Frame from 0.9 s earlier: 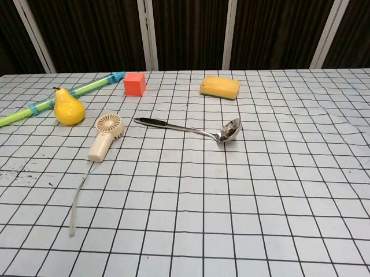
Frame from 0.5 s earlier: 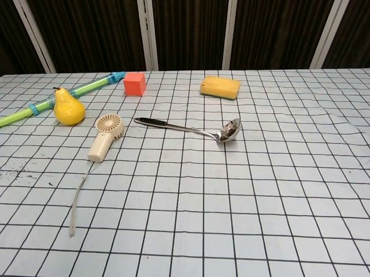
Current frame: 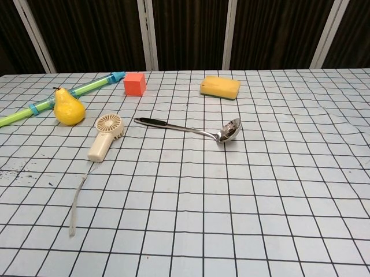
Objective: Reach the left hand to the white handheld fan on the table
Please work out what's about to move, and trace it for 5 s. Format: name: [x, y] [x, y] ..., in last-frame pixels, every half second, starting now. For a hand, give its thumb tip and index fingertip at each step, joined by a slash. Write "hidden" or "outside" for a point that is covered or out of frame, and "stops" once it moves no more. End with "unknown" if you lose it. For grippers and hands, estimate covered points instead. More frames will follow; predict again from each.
left robot hand: outside [42, 151]/[69, 117] [65, 158]/[89, 126] [78, 158]/[102, 128] [77, 162]/[101, 133] [80, 162]/[103, 133] [79, 160]/[102, 130] [82, 159]/[105, 129] [84, 161]/[106, 132] [85, 162]/[106, 132] [83, 158]/[103, 131]

